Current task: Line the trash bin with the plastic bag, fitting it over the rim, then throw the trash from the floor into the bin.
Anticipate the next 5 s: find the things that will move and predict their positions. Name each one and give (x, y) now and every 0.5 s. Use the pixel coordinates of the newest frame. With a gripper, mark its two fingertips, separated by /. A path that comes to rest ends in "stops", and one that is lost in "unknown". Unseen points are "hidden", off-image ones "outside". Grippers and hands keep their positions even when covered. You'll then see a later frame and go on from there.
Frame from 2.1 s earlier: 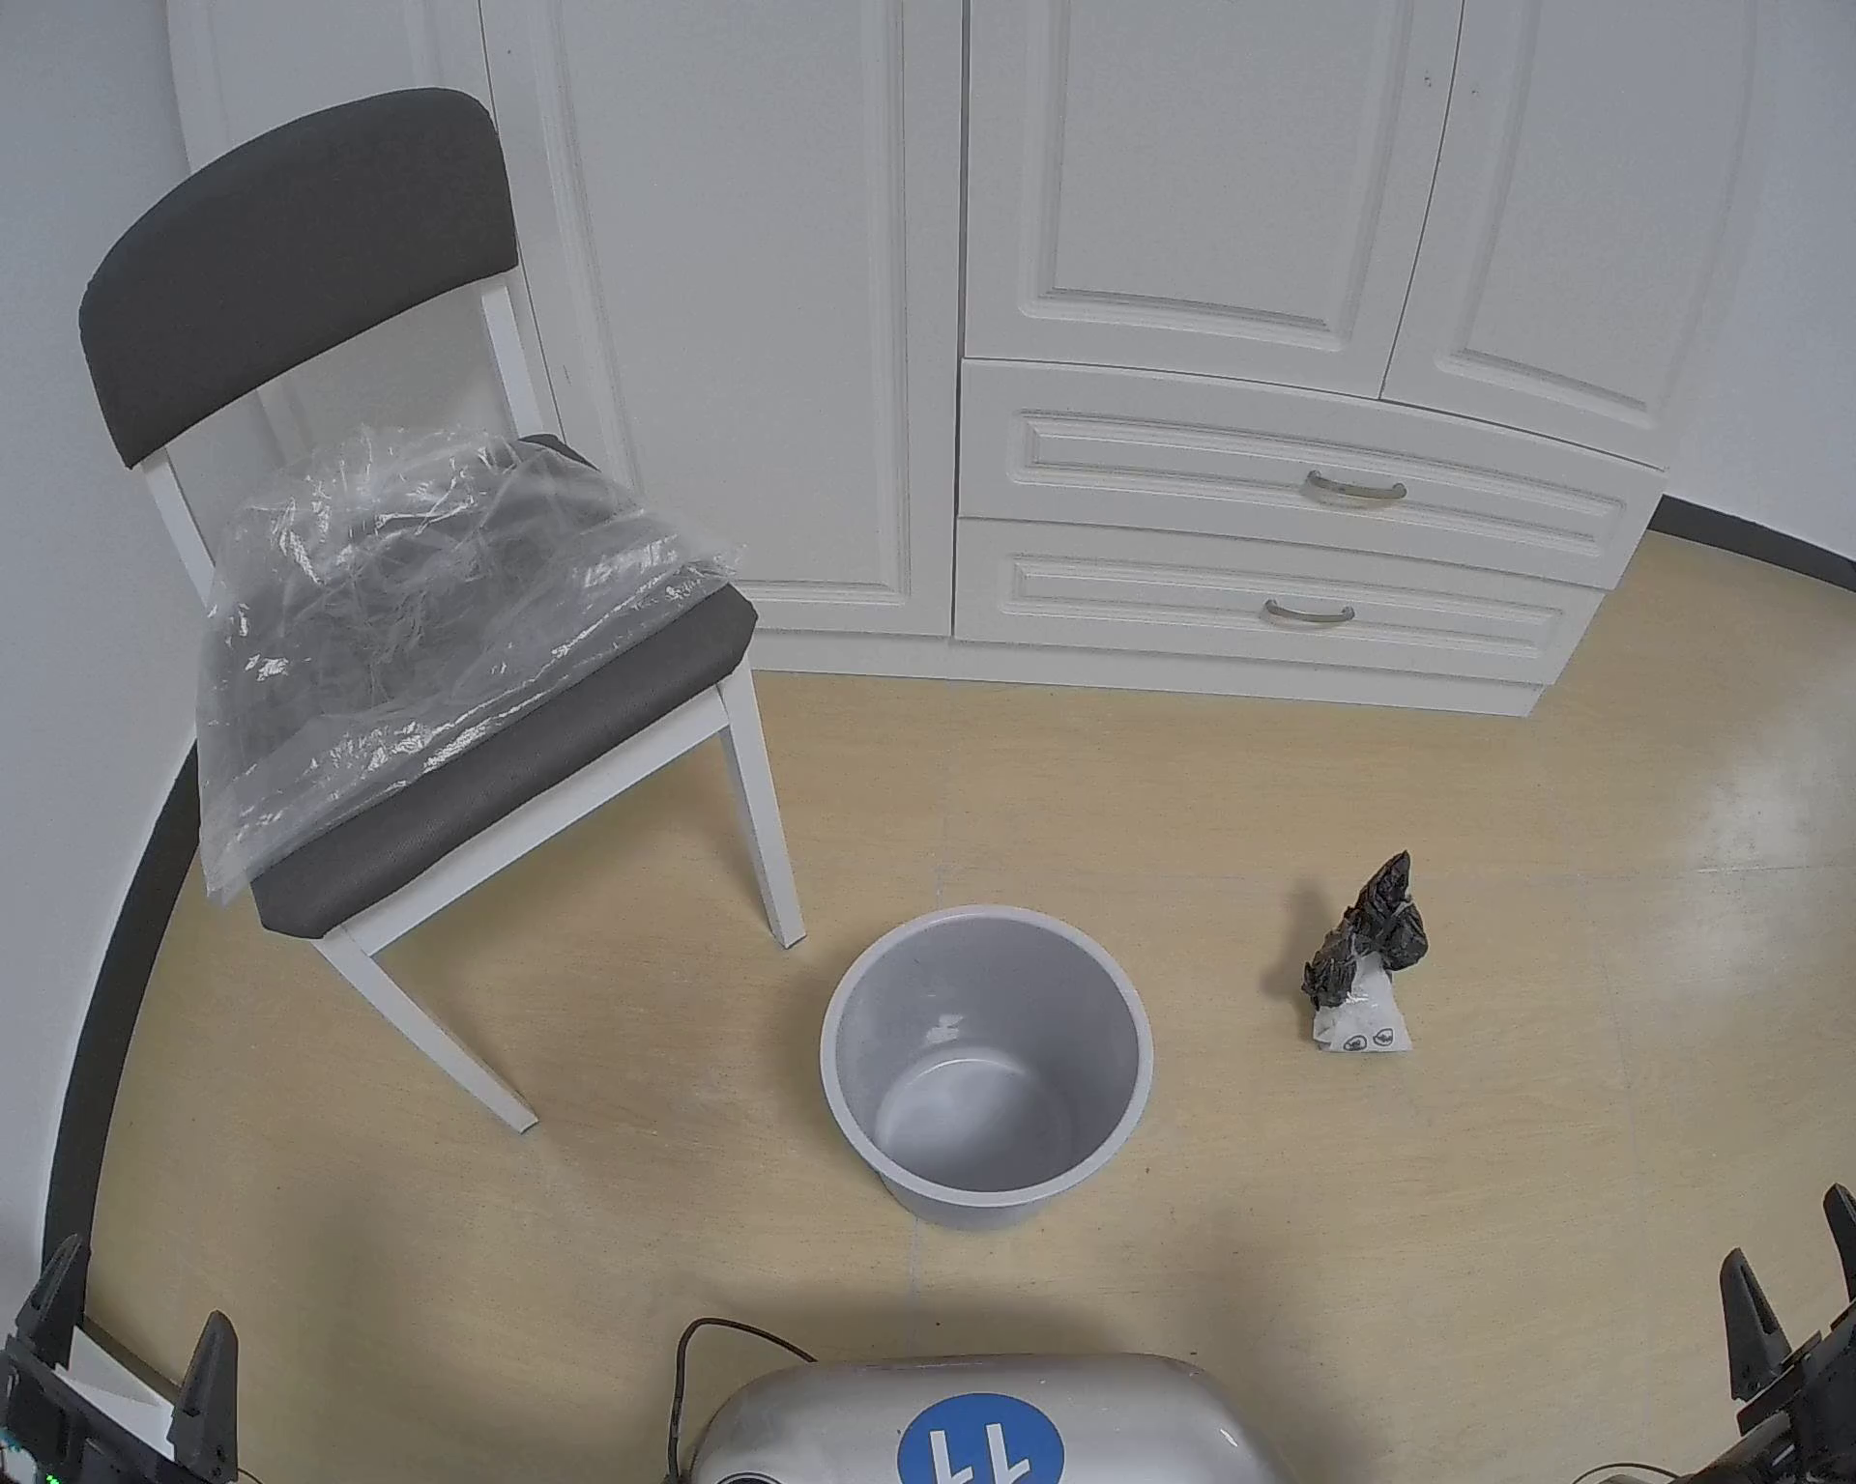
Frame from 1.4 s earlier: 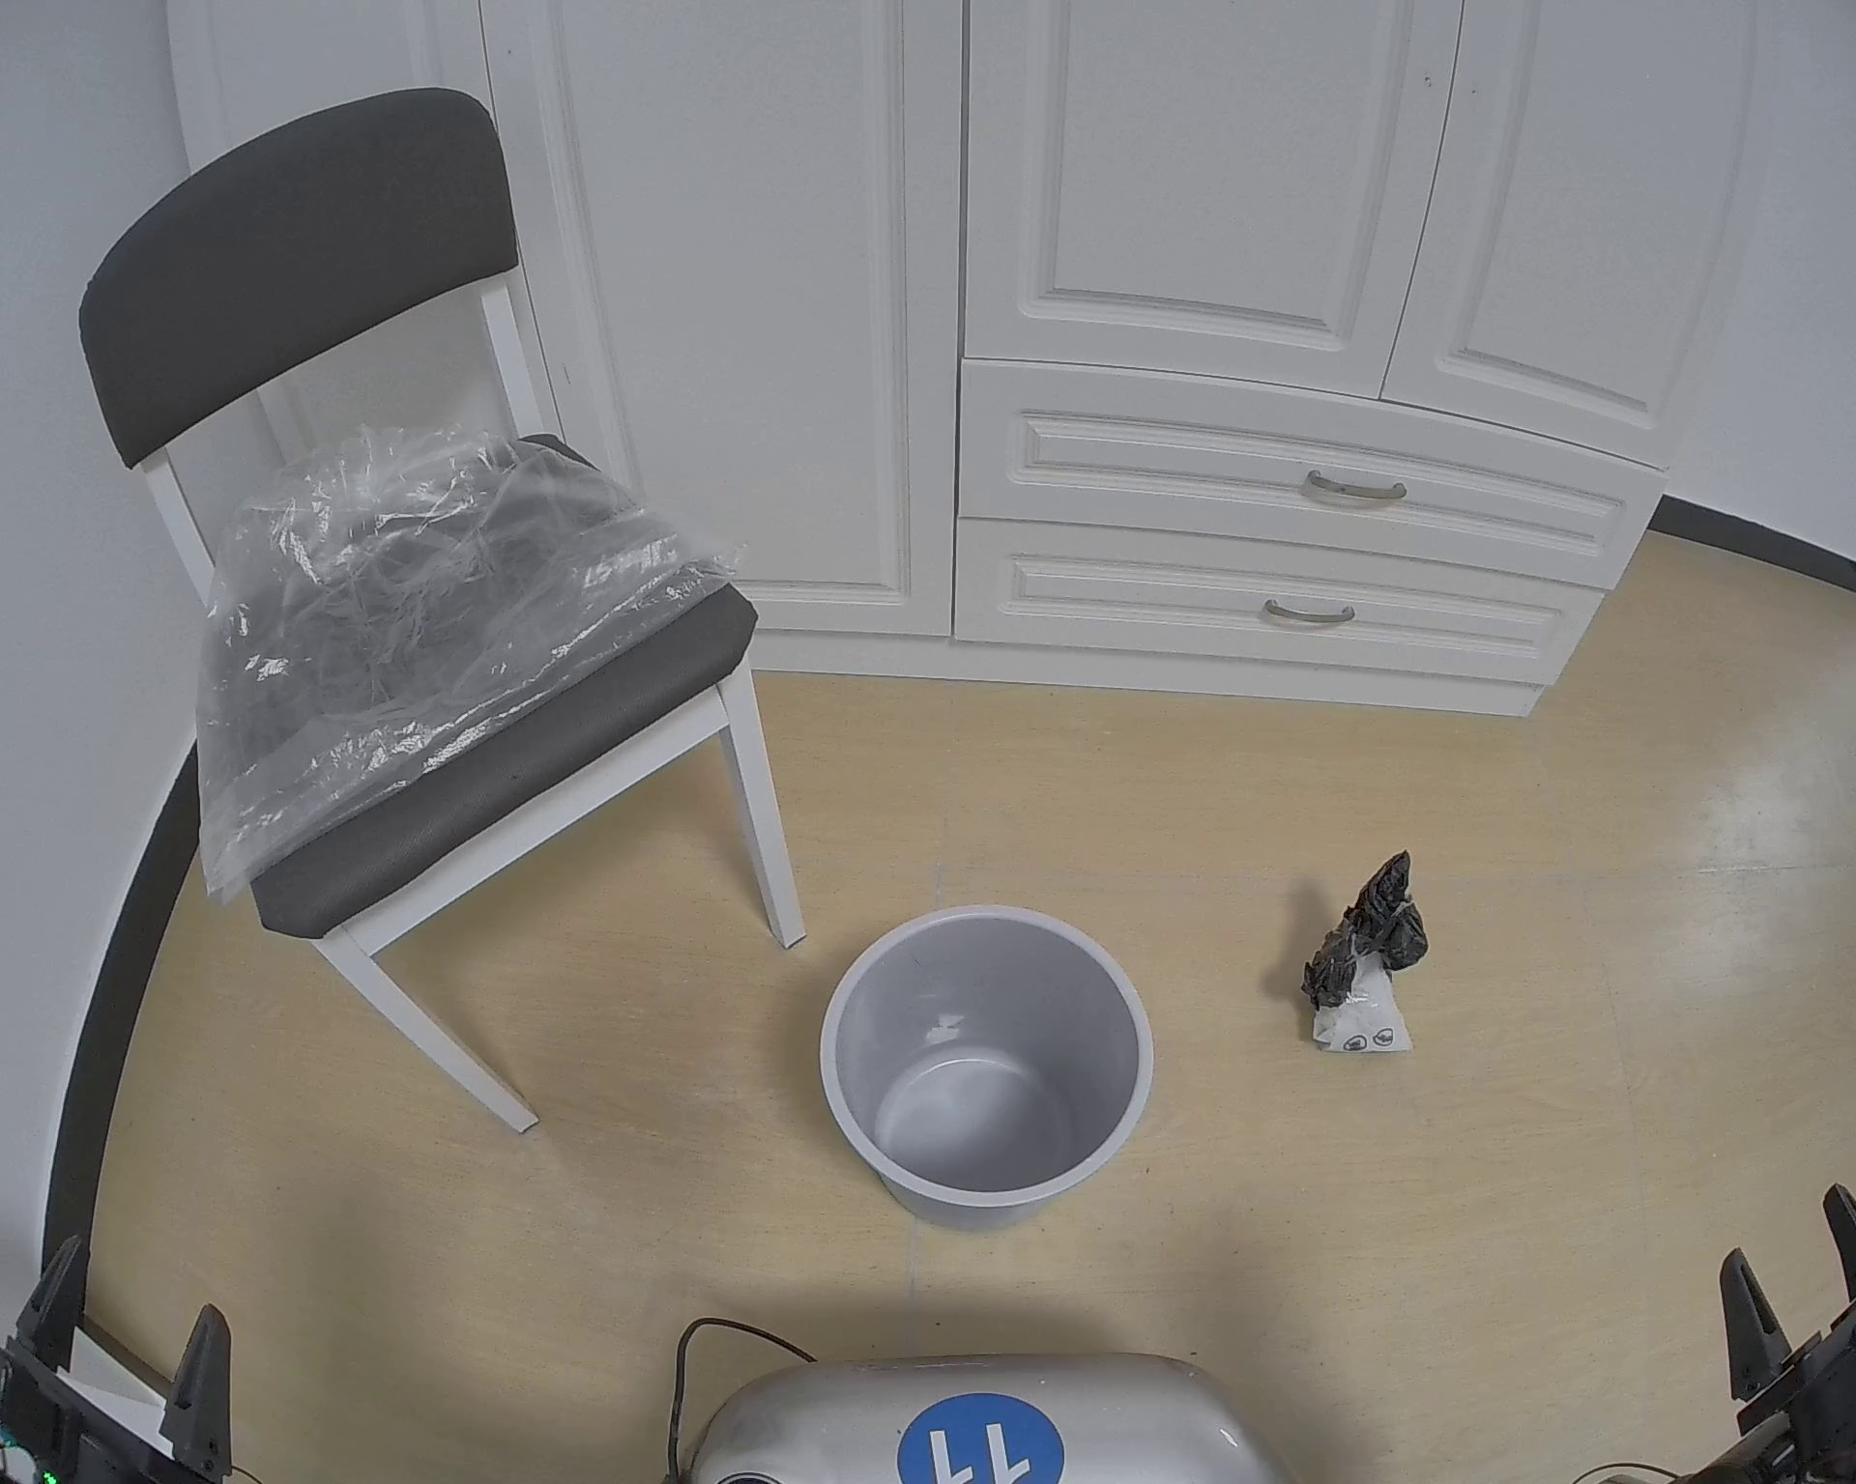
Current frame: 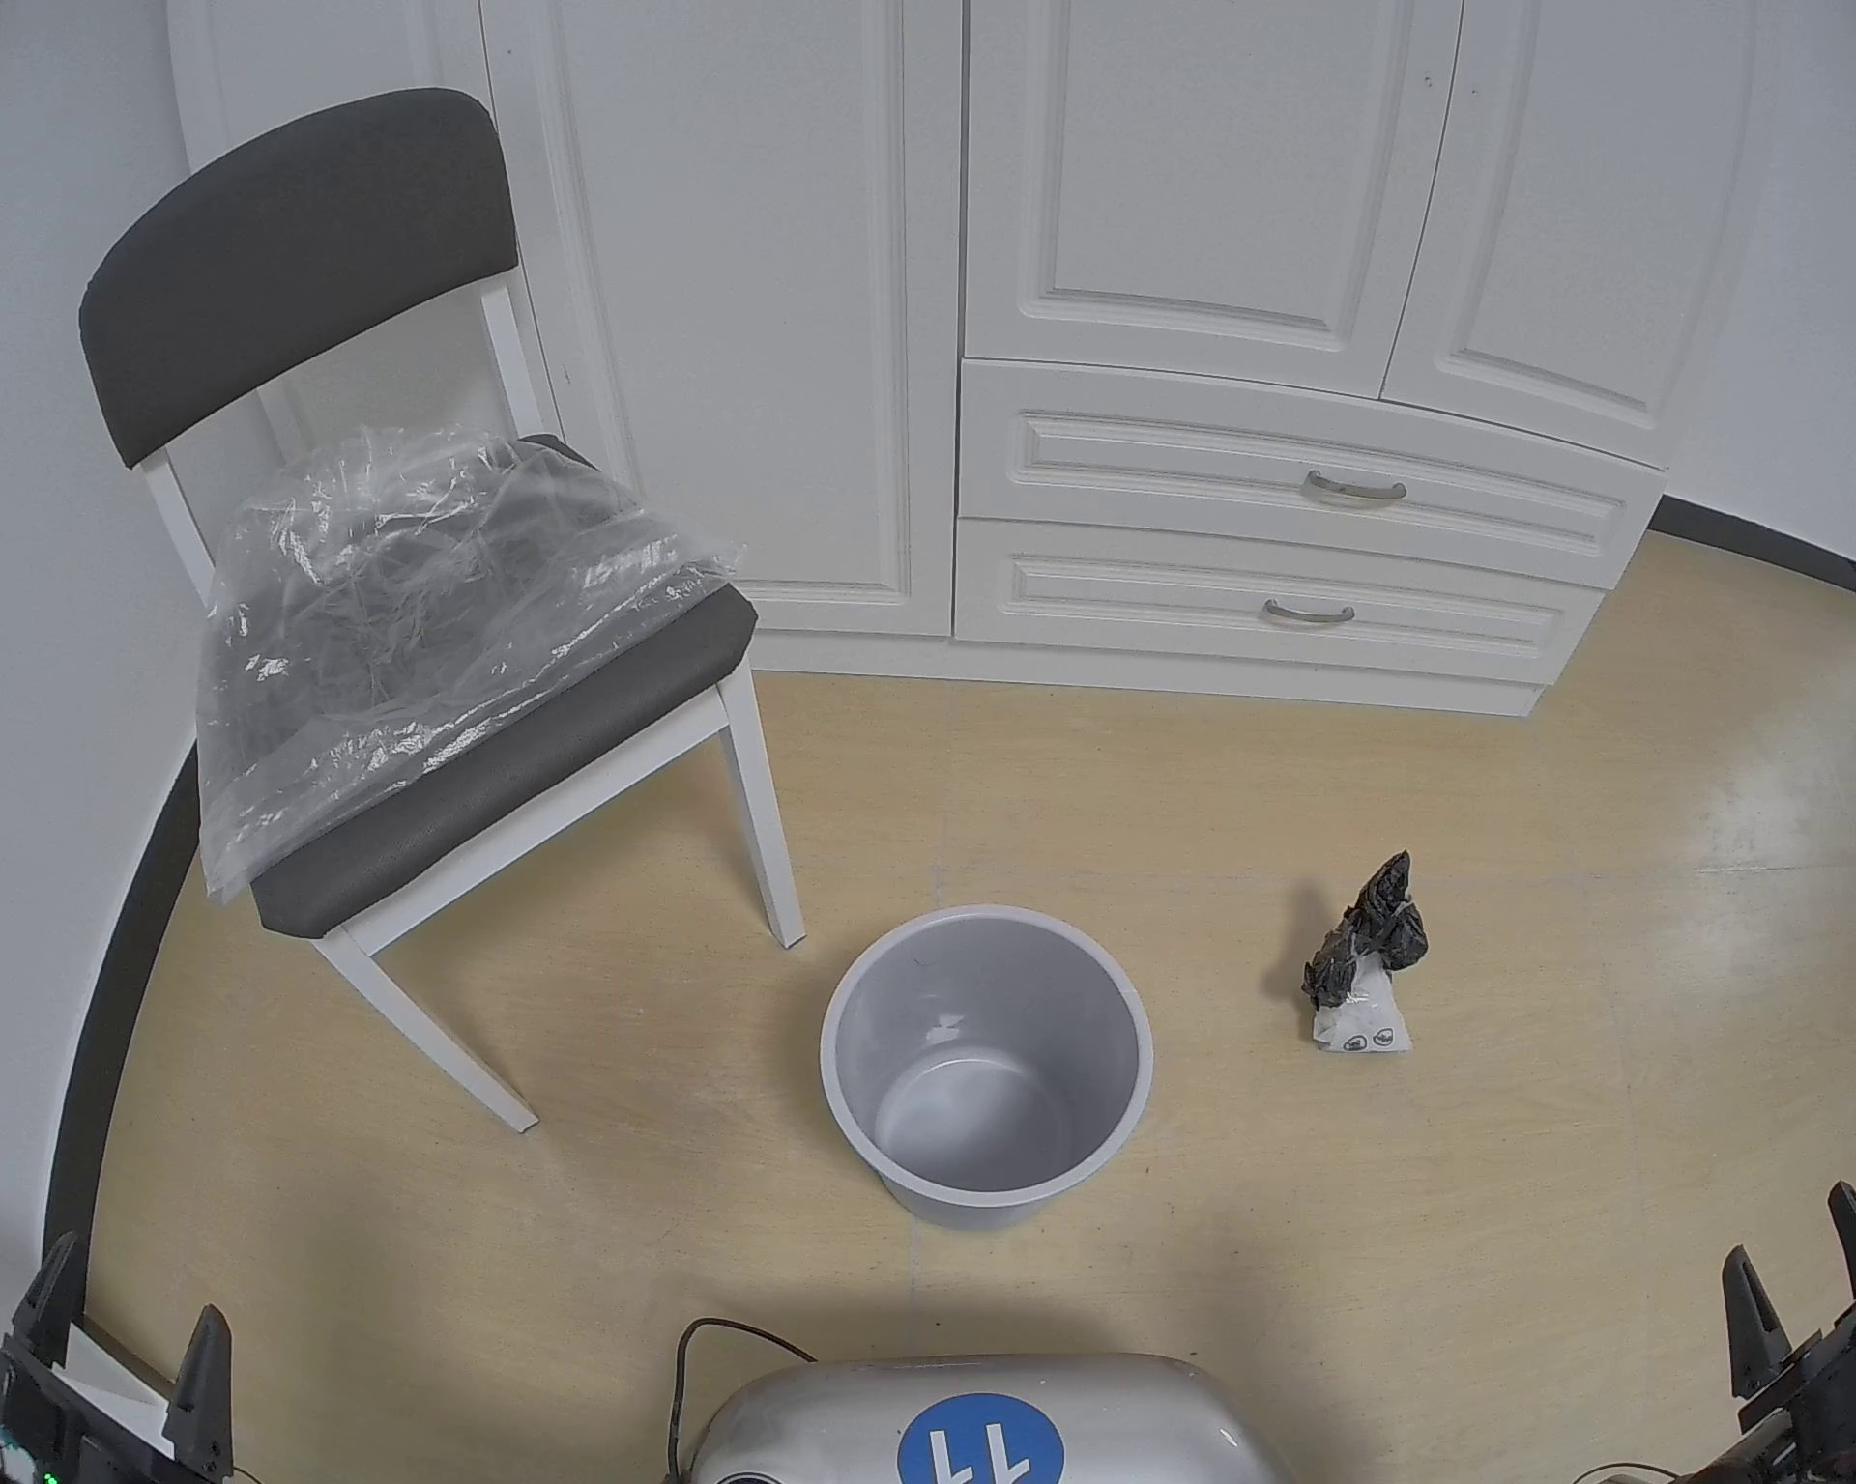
robot's left gripper: (79, 1241)/(211, 1308) (55, 1220)/(173, 1275) outside/(7, 1182) outside/(93, 1289) (5, 1001)/(133, 1083) (59, 970)/(199, 1032) (90, 875)/(237, 924) (106, 870)/(246, 916) (113, 914)/(239, 957) (133, 887)/(254, 919) (103, 882)/(216, 902)
robot's right gripper: (1736, 1254)/(1833, 1192) (1790, 1202)/outside outside (1820, 1237)/outside (1762, 1068)/(1853, 949) (1630, 952)/(1725, 867) (1561, 859)/(1672, 821) (1509, 866)/(1628, 837) (1502, 849)/(1619, 835) (1502, 845)/(1618, 834) (1520, 824)/(1632, 821)

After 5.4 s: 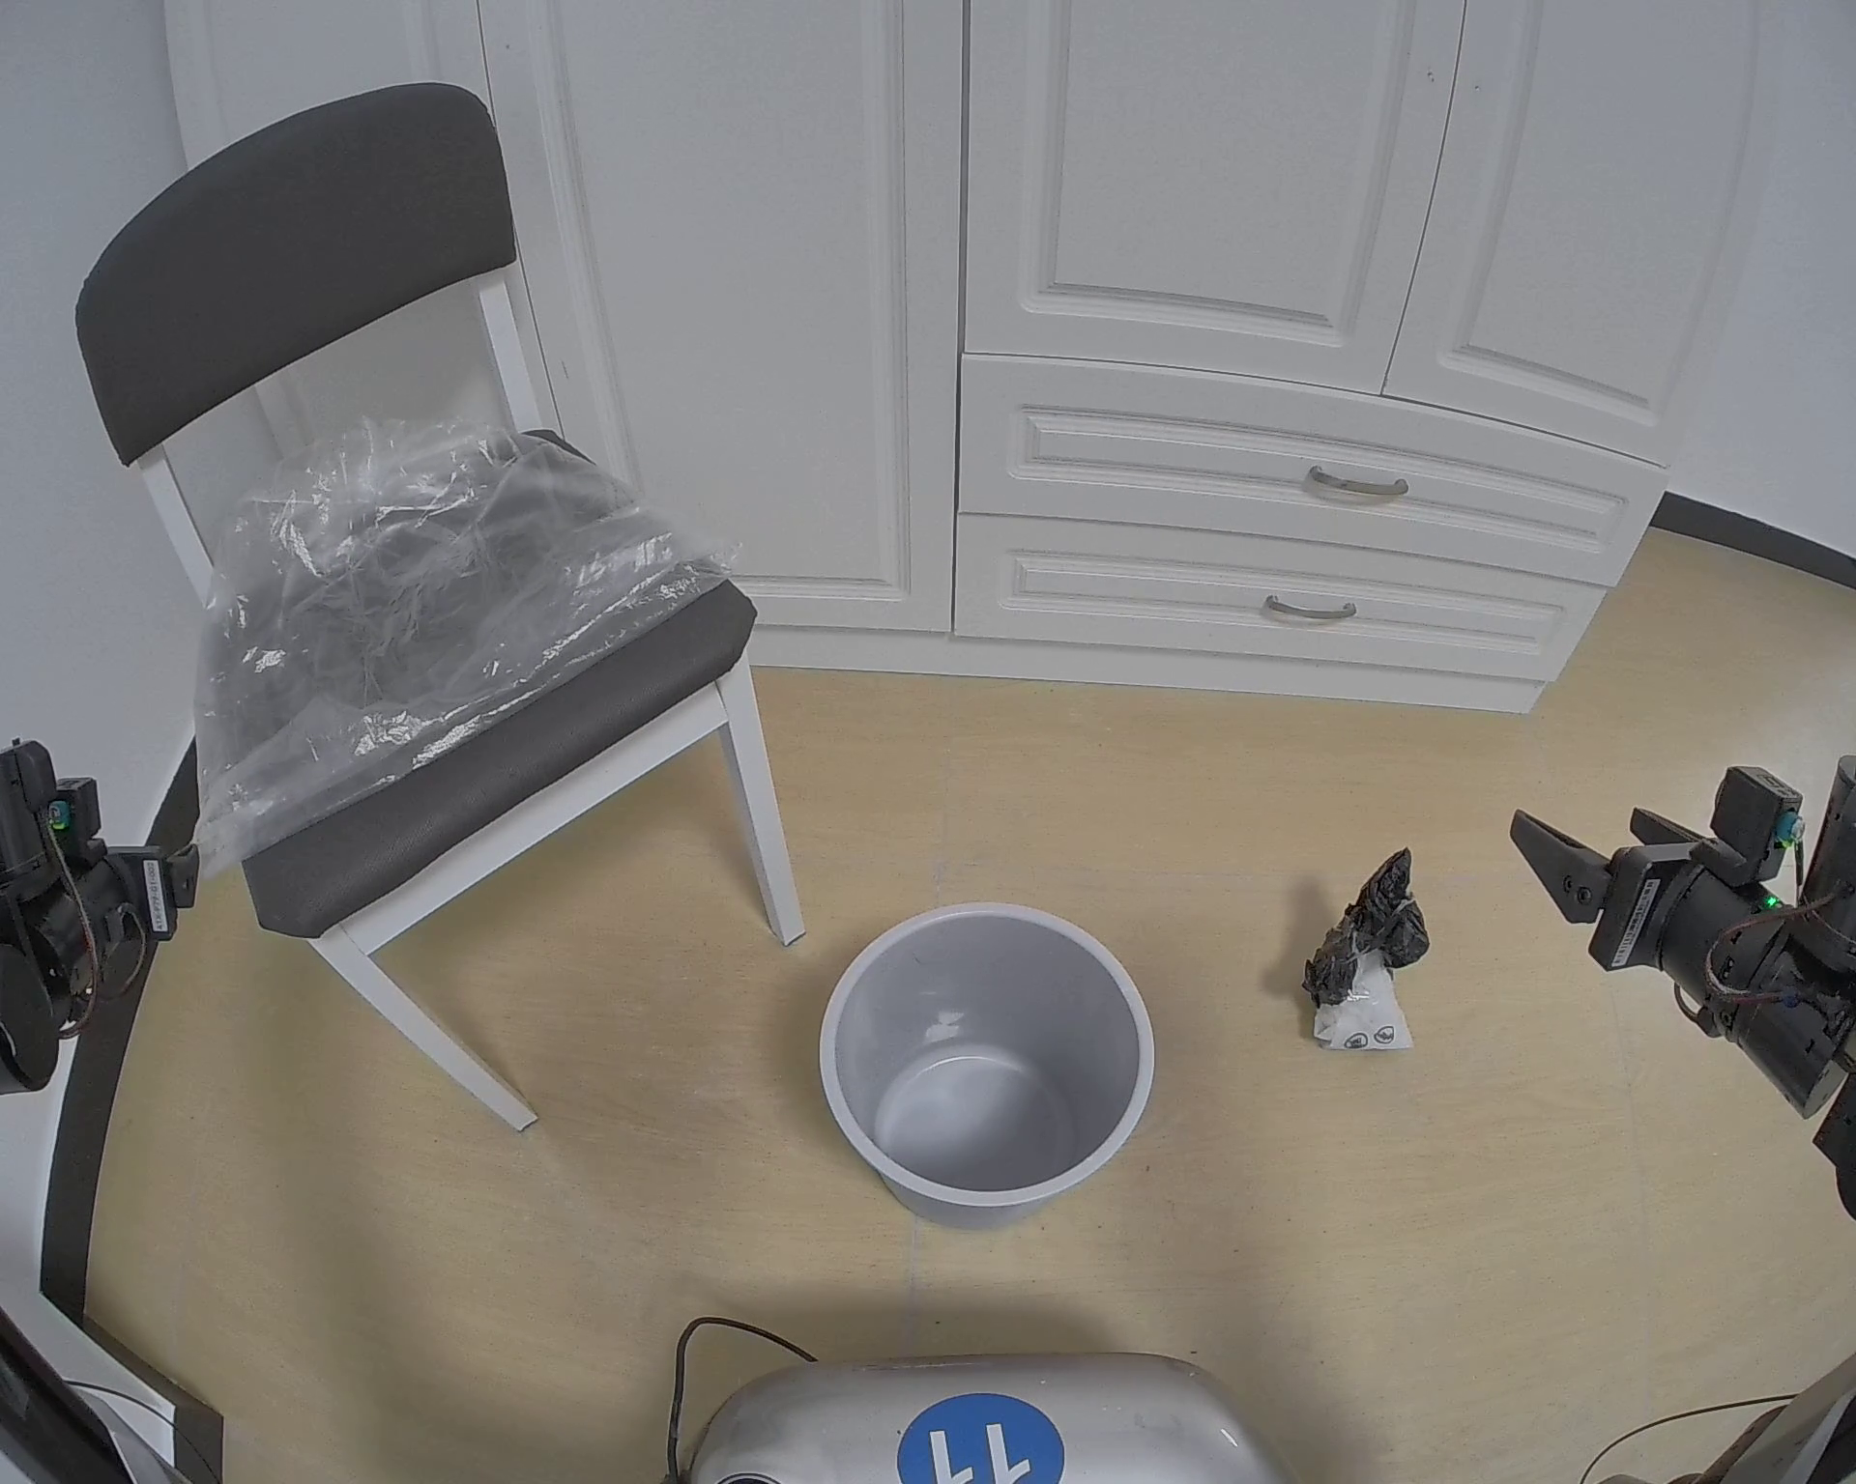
robot's left gripper: (80, 855)/(187, 853) (95, 865)/(202, 862) (102, 852)/(207, 844) (137, 824)/(238, 804) (164, 812)/(261, 798) (175, 795)/(271, 788) (216, 782)/(221, 782) (211, 777)/(217, 777) (205, 760)/(210, 760) (226, 739)/(232, 739) (250, 704)/(257, 705)
robot's right gripper: (1522, 821)/(1635, 819) (1524, 819)/(1636, 817) (1533, 808)/(1645, 808) (1535, 806)/(1647, 807) (1532, 809)/(1643, 810) (1534, 804)/(1645, 806) (1538, 803)/(1649, 805) (1533, 807)/(1644, 806) (1483, 846)/(1599, 830) (1411, 920)/(1535, 881) (1394, 949)/(1519, 903)

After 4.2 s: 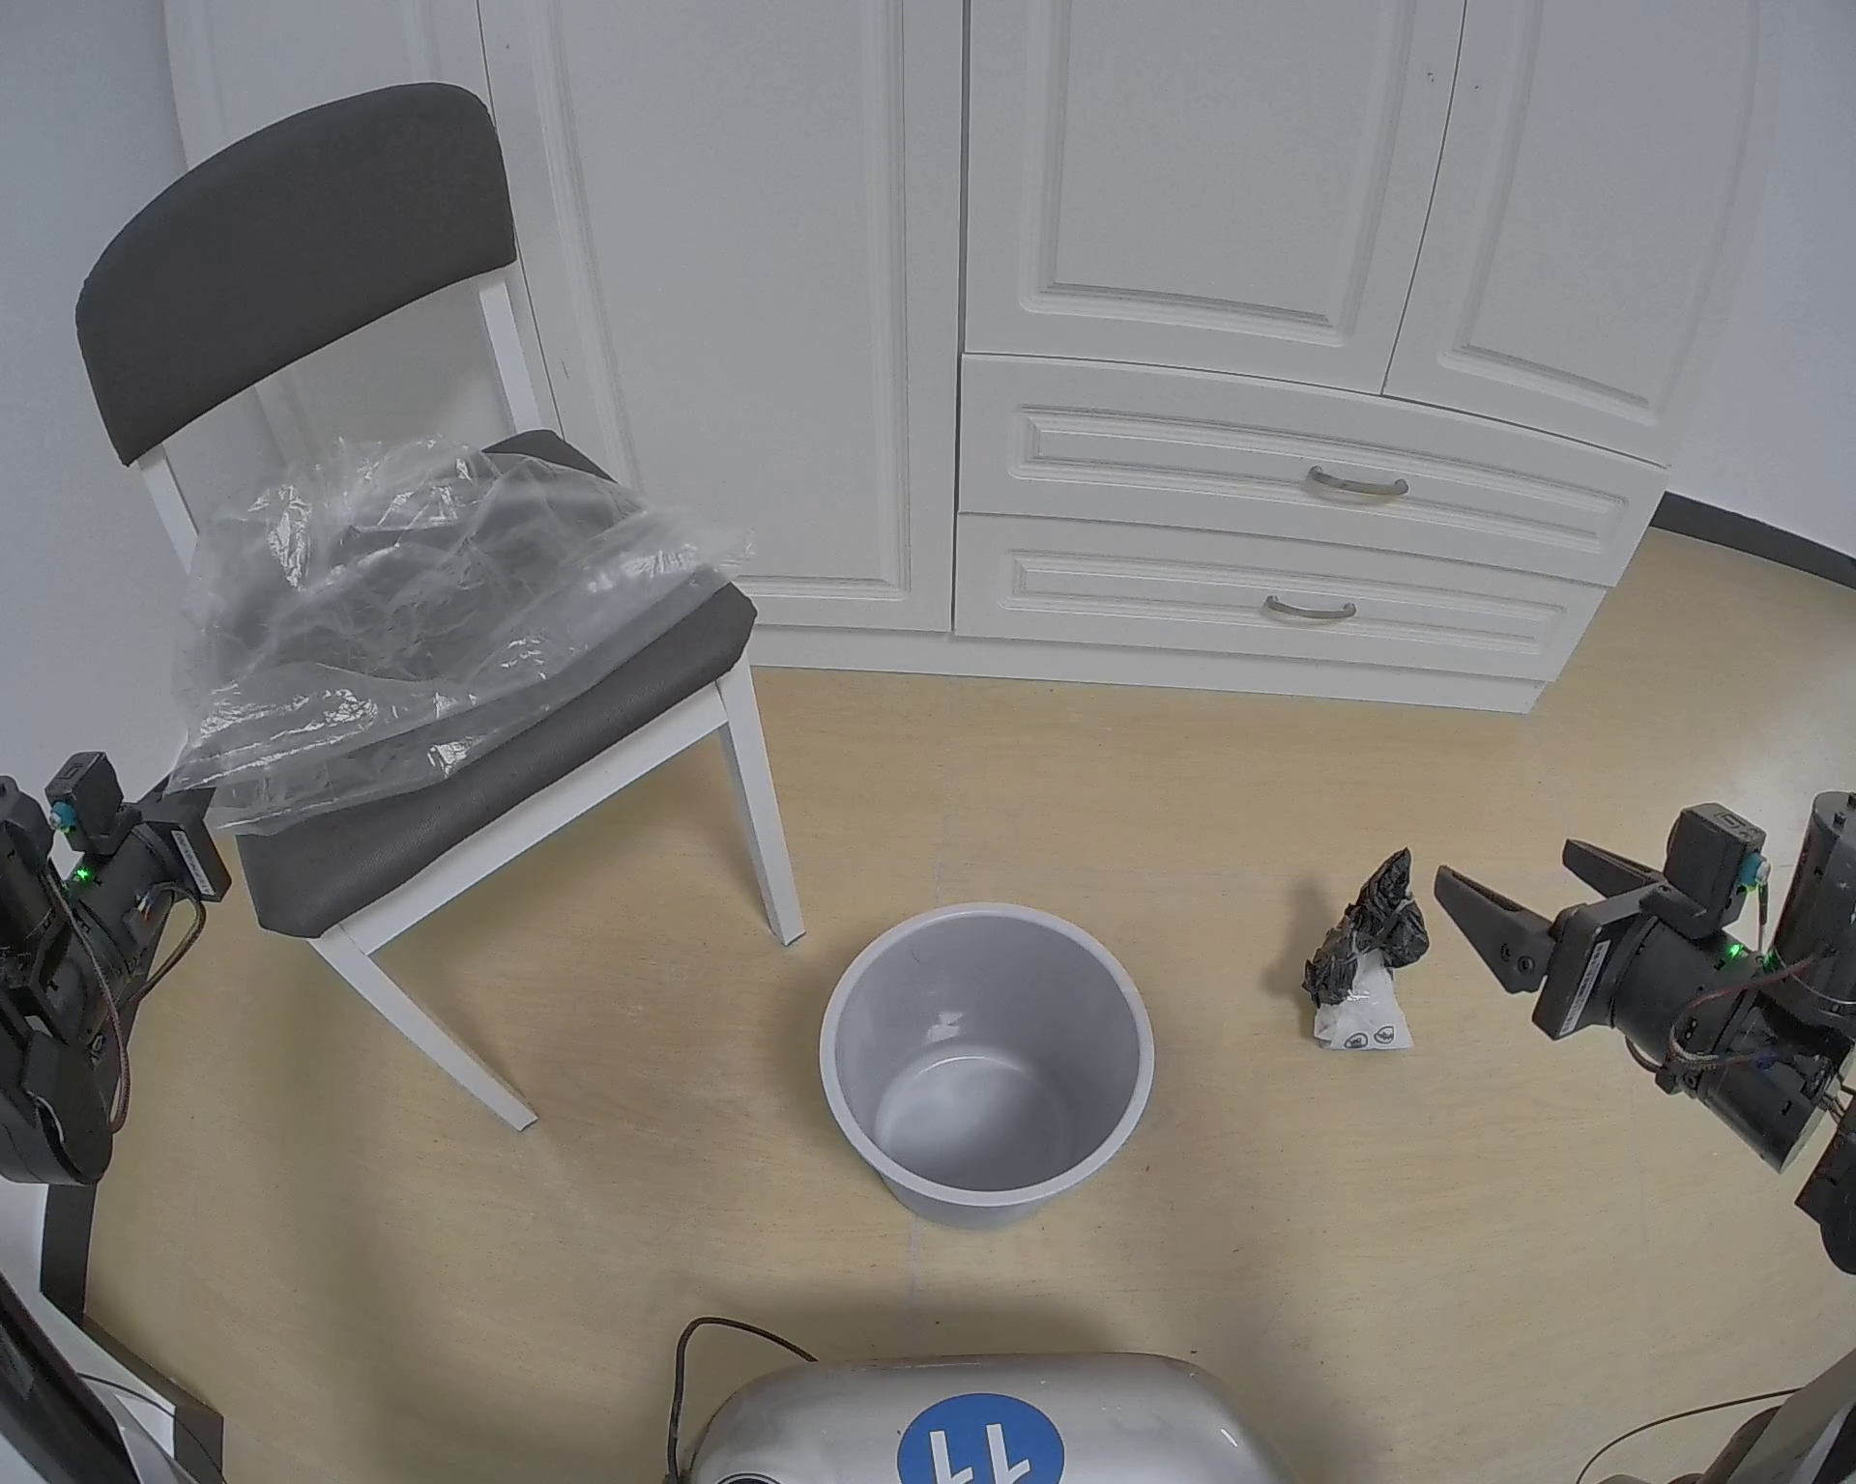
clear plastic bag: (432, 629) (447, 641) (461, 653) (483, 667) (538, 693) (632, 755) (690, 866) (657, 937) (619, 953) (535, 1003) (476, 1030)
robot's left gripper: (209, 754)/(215, 754) (235, 719)/(241, 719) (275, 695)/(282, 697) (299, 656)/(306, 659) (342, 608)/(350, 613) (423, 608)/(431, 615) (345, 556)/(351, 565) (288, 544)/(292, 555) (266, 514)/(269, 525) (224, 567)/(225, 580) (173, 580)/(173, 594)
robot's right gripper: (1446, 878)/(1567, 852) (1400, 935)/(1525, 893) (1390, 956)/(1515, 909) (1375, 983)/(1502, 926) (1346, 1016)/(1476, 949) (1305, 1042)/(1439, 969) (1255, 1102)/(1395, 1008) (1237, 1122)/(1377, 1029) (1222, 1081)/(1364, 988) (1062, 1271)/(1215, 1125) (1005, 1404)/(1154, 1225)

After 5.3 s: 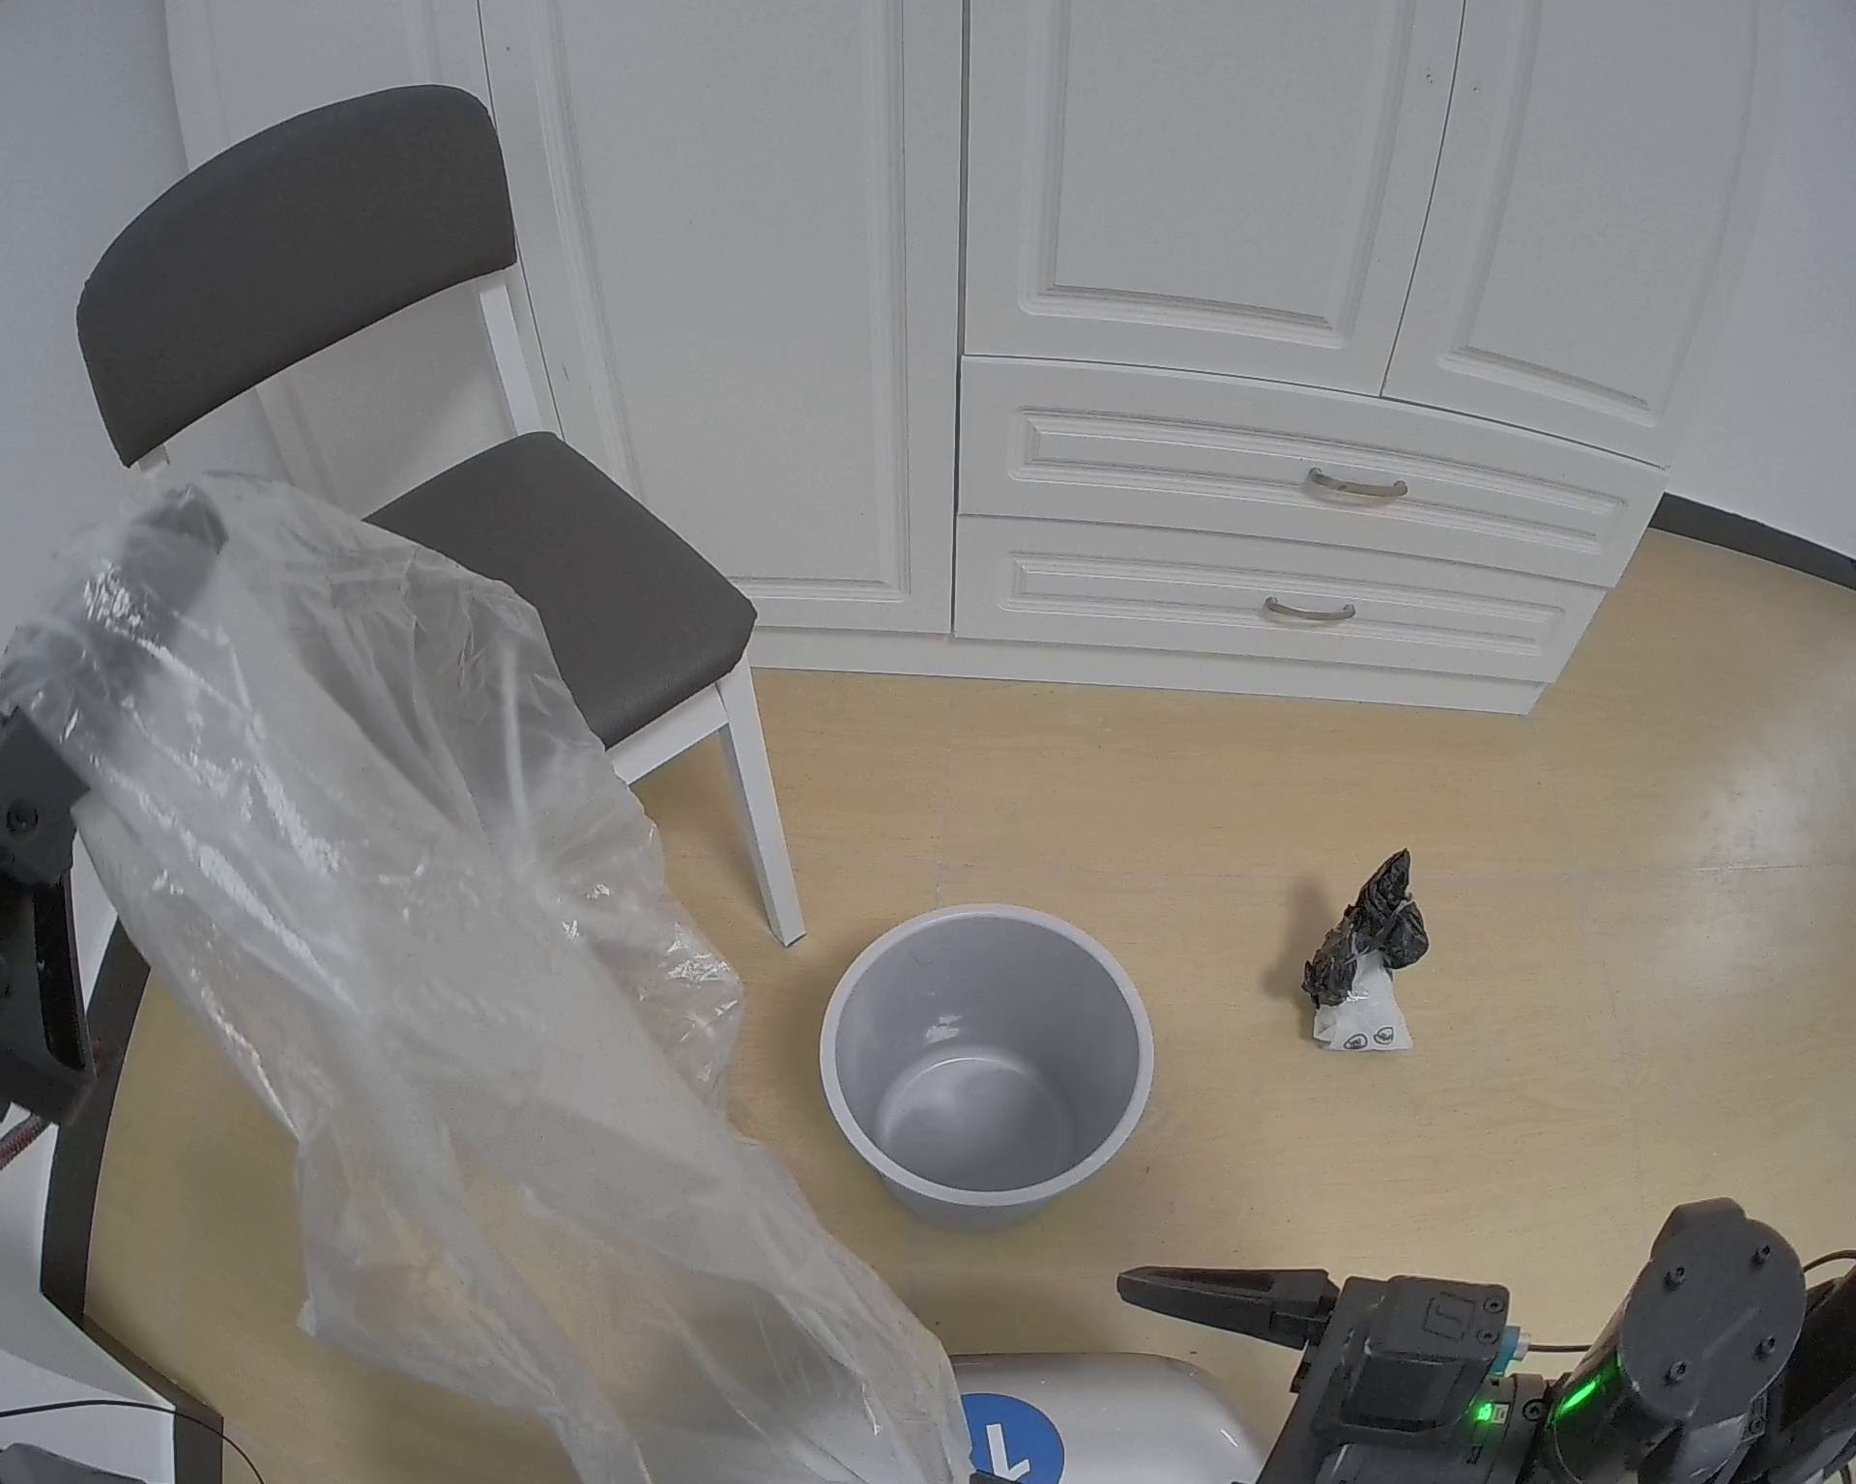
clear plastic bag: (470, 1026) (476, 1009) (481, 1020) (471, 1019) (455, 954) (466, 894) (474, 869) (478, 910) (454, 1008) (423, 1116) (414, 1111)
robot's left gripper: (194, 505)/(195, 515) (221, 482)/(223, 491) (213, 496)/(215, 506) (218, 557)/(219, 570) (108, 454)/(107, 462) outside outside outside outside outside outside
robot's right gripper: (986, 1481)/(1126, 1288) outside/(1067, 1320) outside/(1044, 1345) (852, 1356)/(1033, 1231) (917, 1038)/(1097, 995) (1011, 969)/(1172, 977) (1048, 851)/(1202, 944) (1031, 852)/(1162, 914) (1023, 1137)/(1155, 1093) (952, 1316)/(1093, 1239) (903, 1313)/(1048, 1253)

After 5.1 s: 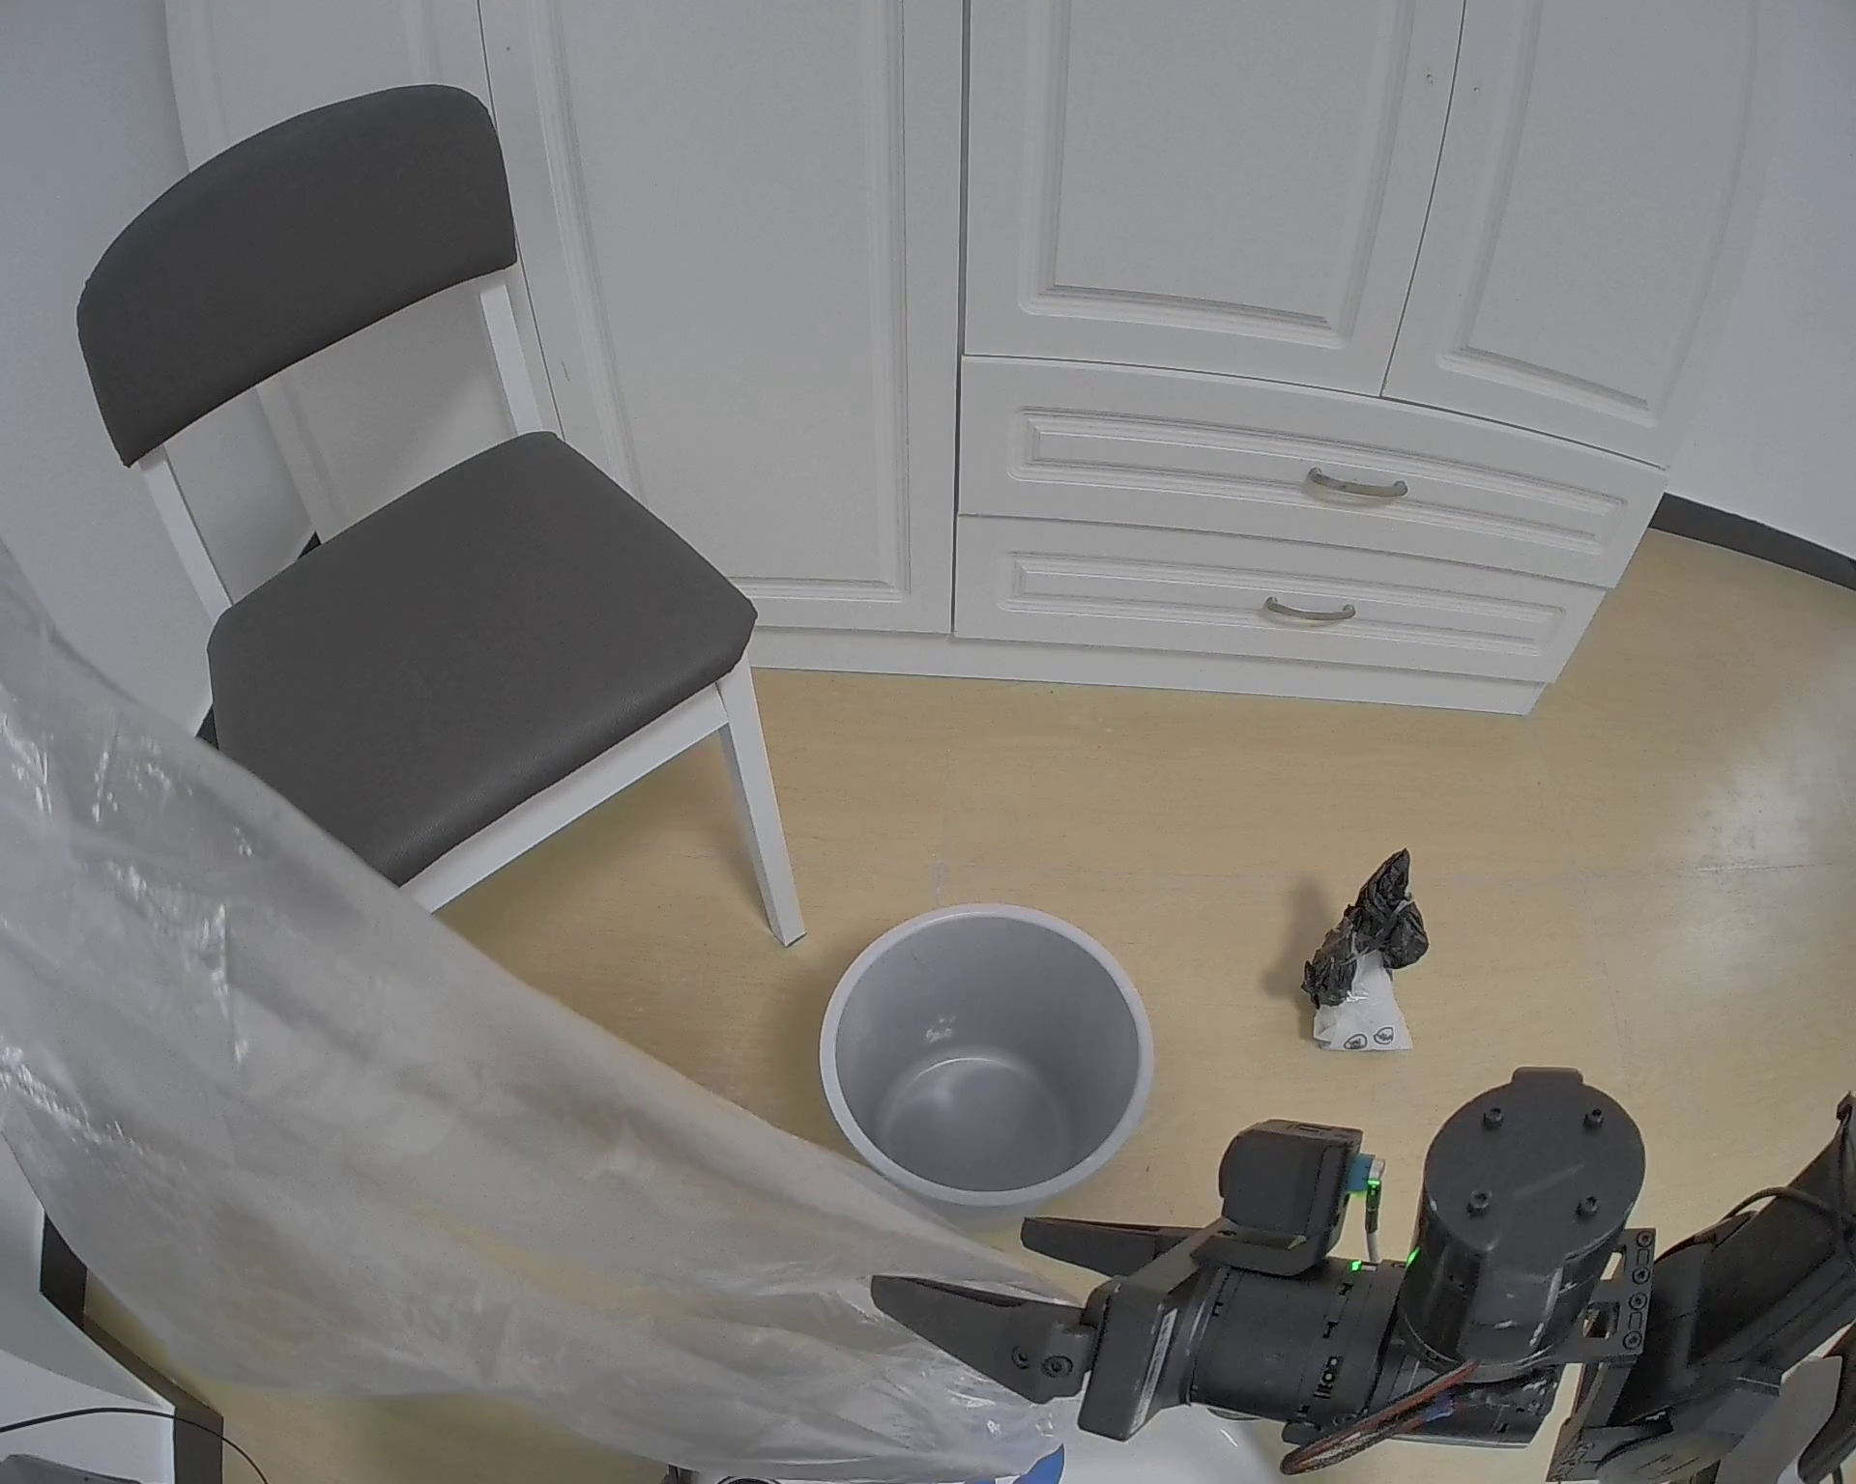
clear plastic bag: (412, 1110) (406, 1081) (403, 1067) (401, 1072) (418, 1088) (496, 1083) (586, 1109) (673, 1131) (760, 1153) (843, 1179) (909, 1218)
robot's left gripper: outside outside outside outside outside (49, 548)/(49, 559) (116, 624)/(117, 637) (144, 675)/(146, 690) (350, 811)/(356, 826) (456, 919)/(464, 936) (608, 1042)/(617, 1057)
robot's right gripper: (886, 1287)/(1030, 1234) (864, 1278)/(1009, 1239) (867, 1290)/(1012, 1250) (871, 1288)/(1016, 1248) (911, 1272)/(993, 1249) (993, 1194)/(1002, 1191) (1055, 1138)/(1063, 1133) (1118, 1109)/(1127, 1104) (1187, 1026)/(1195, 1021) (1248, 1050)/(1256, 1045) (1291, 1079)/(1299, 1072)

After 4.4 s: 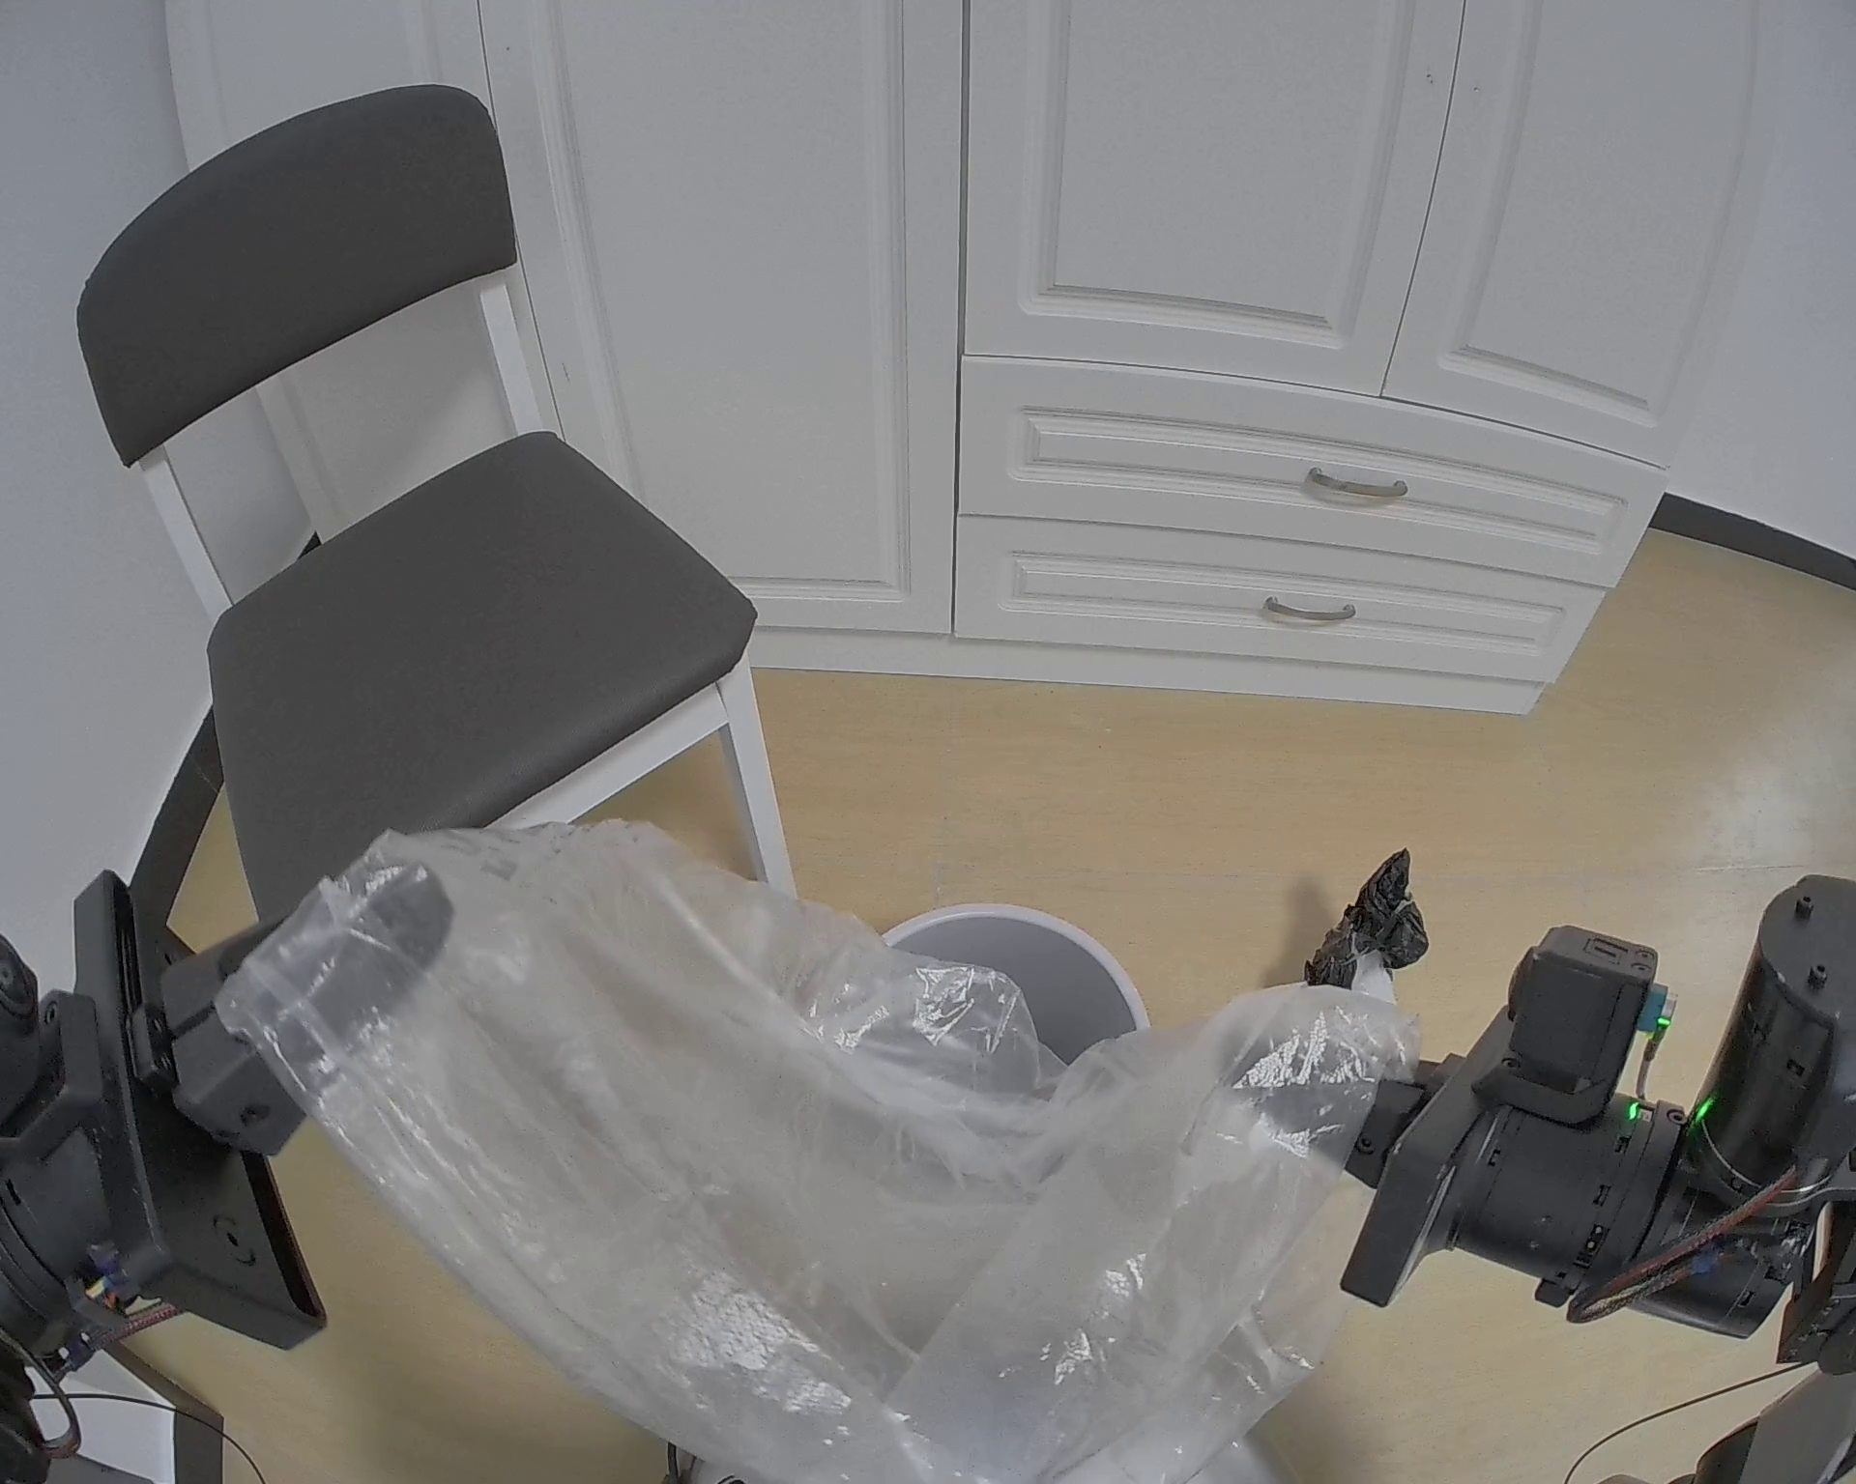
clear plastic bag: (829, 1171) (896, 1210) (962, 1250) (1016, 1271) (1017, 1219) (1001, 1161) (1003, 1127) (1000, 1098) stops
robot's left gripper: (419, 882)/(427, 898) (584, 1024)/(592, 1040) (707, 1108)/(715, 1122) (702, 1023)/(712, 1031) (666, 998)/(676, 1005) (564, 978)/(573, 984) (531, 966)/(541, 973) (508, 960)/(518, 967) stops
robot's right gripper: (1229, 1058)/(1236, 1053) (1286, 1052)/(1294, 1045) (1307, 1131)/(1315, 1123) (1304, 1160)/(1312, 1153) (1351, 1095)/(1359, 1088) (1414, 1057)/(1422, 1051) (1451, 1076)/(1458, 1069) (1488, 1069)/(1496, 1061) (1499, 1069)/(1507, 1061) stops

